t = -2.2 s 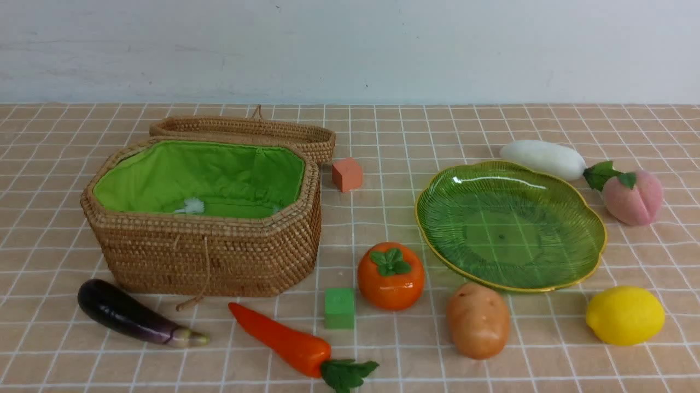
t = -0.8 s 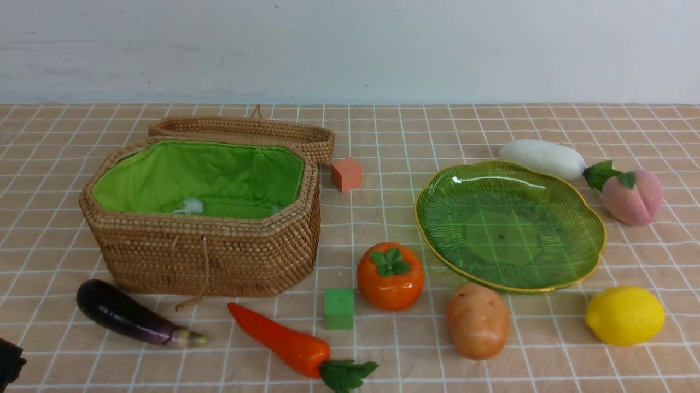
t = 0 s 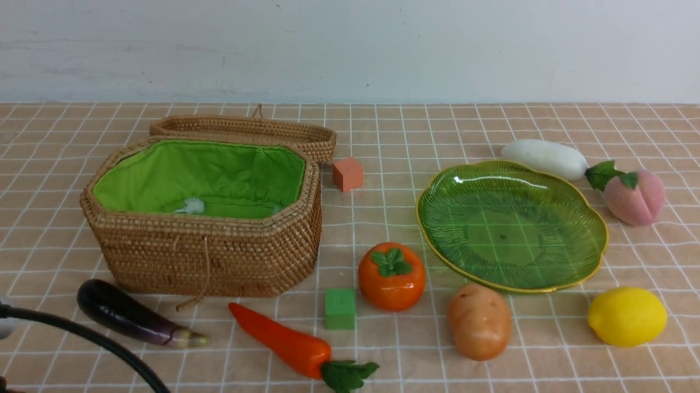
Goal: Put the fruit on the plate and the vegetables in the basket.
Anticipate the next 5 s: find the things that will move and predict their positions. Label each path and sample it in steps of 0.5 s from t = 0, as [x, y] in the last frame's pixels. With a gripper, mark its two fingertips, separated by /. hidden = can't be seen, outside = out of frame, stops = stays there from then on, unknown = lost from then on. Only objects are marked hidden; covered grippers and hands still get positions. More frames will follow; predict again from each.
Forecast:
purple eggplant: [136, 316] [136, 316] [136, 316] [136, 316] [130, 321] [101, 346] [75, 314] [118, 163] [224, 180] [249, 197] [251, 203]
robot's left gripper: outside [137, 366]/[137, 366] [141, 360]/[141, 364] [150, 305]/[141, 357] [159, 311]/[144, 354] [145, 341]/[128, 382] [100, 352]/[95, 380] [150, 114]/[162, 142] [230, 123]/[247, 163] [245, 183]/[263, 226] [316, 327]/[304, 376]

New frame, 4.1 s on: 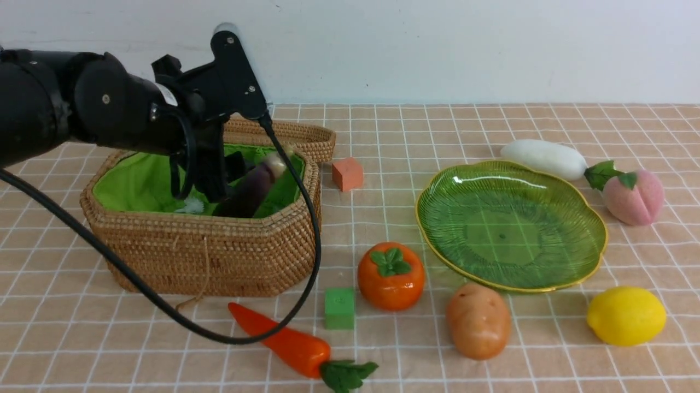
purple eggplant: [247, 192] [250, 198] [252, 205] [254, 210] hidden hidden [252, 218] hidden hidden hidden hidden
orange carrot with green leaves: [300, 348] [303, 346] [306, 343] [308, 334] [306, 298] [264, 250] [230, 212] hidden [230, 212] [230, 212] hidden
robot's left gripper: [227, 118]/[248, 167] [274, 231]/[281, 273] [314, 320]/[299, 370] [313, 331]/[296, 374] [312, 292]/[306, 329] [217, 132]/[222, 165] [208, 154]/[238, 197] [392, 282]/[395, 293] [399, 254]/[410, 306] [393, 260]/[402, 302] [397, 195]/[415, 240]

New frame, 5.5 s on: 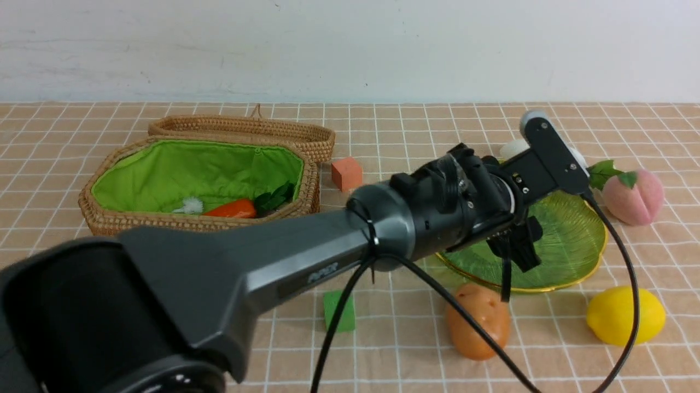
brown potato: [478, 321] [475, 320] [472, 318] [469, 317] [453, 291] [399, 228] [264, 167] [242, 183] [208, 199] [175, 203] [175, 203]
robot's left gripper: [495, 191]/[518, 227] [497, 193]/[531, 239] [460, 243]/[476, 253] [440, 299]/[498, 327] [443, 304]/[495, 330] [408, 276]/[461, 309] [220, 119]/[257, 168] [209, 150]/[230, 195] [180, 116]/[213, 151] [203, 175]/[203, 175] outside
robot's right gripper: outside outside outside outside outside outside outside outside outside [687, 270]/outside [681, 279]/outside

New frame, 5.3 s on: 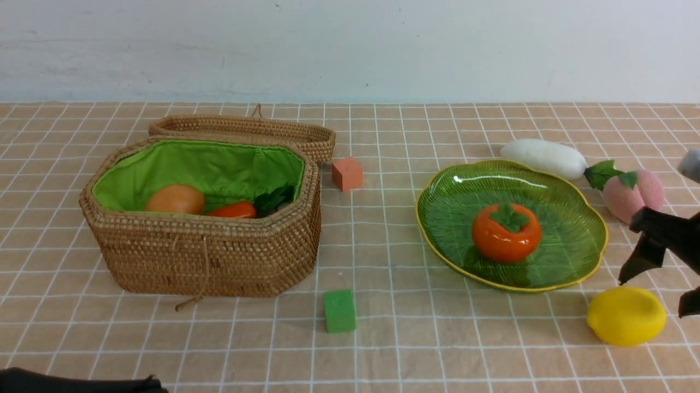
yellow lemon: [626, 316] [641, 334] [653, 336] [615, 257] [583, 211] [575, 218] [567, 225] stops
pink peach: [633, 198] [633, 198] [633, 198] [633, 198] [633, 198] [633, 198] [633, 198] [637, 203] [650, 208] [672, 183] [674, 210]
white radish with green leaves: [550, 160] [550, 160] [550, 160] [550, 160] [550, 160] [550, 160] [550, 160] [551, 164] [561, 172] [588, 171] [603, 177]
robot's left gripper: outside outside [157, 392]/[157, 392] [150, 288]/[150, 288] [131, 237]/[131, 237] [146, 259]/[146, 259] [175, 272]/[175, 272] [169, 258]/[169, 258] stops
robot's right gripper: [625, 276]/[679, 304] [616, 303]/[676, 334] [615, 336]/[670, 359] [589, 200]/[639, 213] [539, 214]/[588, 217] [625, 150]/[665, 162] [628, 164]/[673, 185] [626, 189]/[670, 209] [627, 197]/[669, 212] [667, 158]/outside [641, 199]/[648, 201]

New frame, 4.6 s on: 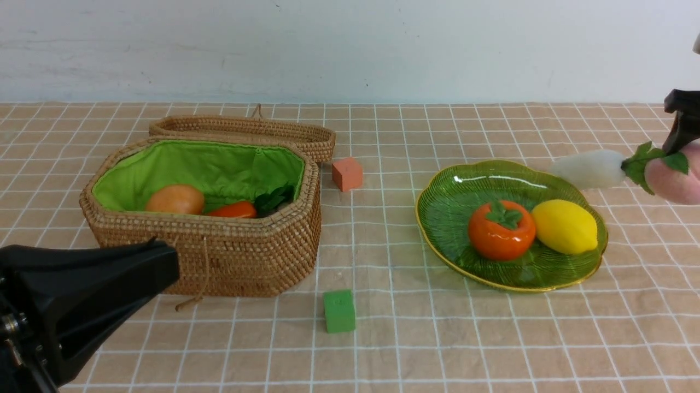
pink peach: [677, 174] [674, 219] [662, 243] [651, 241] [658, 240] [667, 235] [675, 231] [627, 206] [494, 151] [477, 178] [465, 187]
white radish with green leaves: [596, 169] [604, 179] stops
robot's left gripper: [170, 257]/[171, 257] [170, 257]/[171, 257] [170, 257]/[171, 258] [170, 257]/[171, 258] [173, 262]/[174, 263] [177, 272]/[179, 274] [176, 270]/[178, 272] [168, 245]/[170, 247] [168, 245]/[170, 247] [168, 245]/[170, 247] [166, 236]/[168, 238]
robot's right gripper: [670, 156]/outside [633, 209]/[635, 210] [627, 204]/[642, 207] [653, 197]/outside [630, 226]/[683, 234] [626, 235]/[676, 241] [638, 239]/[688, 243] [653, 199]/outside [484, 139]/[520, 142] [482, 163]/[523, 164] [602, 139]/[644, 145]

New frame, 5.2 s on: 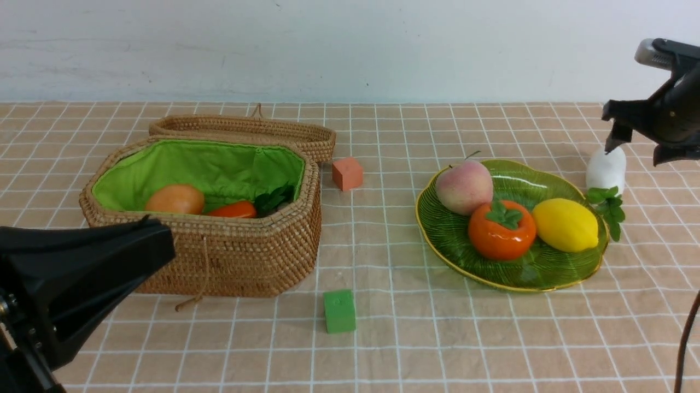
brown potato: [175, 203] [175, 203] [175, 203] [175, 203] [166, 202] [160, 202] stops
white radish with green leaves: [605, 180] [614, 187] [606, 94] [270, 88] [221, 163] [227, 187] stops
robot's left gripper: [165, 235]/[167, 237] [165, 234]/[167, 235] [155, 221]/[157, 222] [95, 181]/[97, 182] [92, 195]/[95, 196] [135, 247]/[138, 248] [63, 387]/[66, 391] outside stops
robot's right gripper: [611, 146]/[655, 156] [585, 181]/[620, 191] [560, 93]/[596, 97] [199, 86]/[230, 61] [168, 139]/[206, 103] [394, 69]/[408, 65] [675, 235]/[676, 234] outside outside outside outside

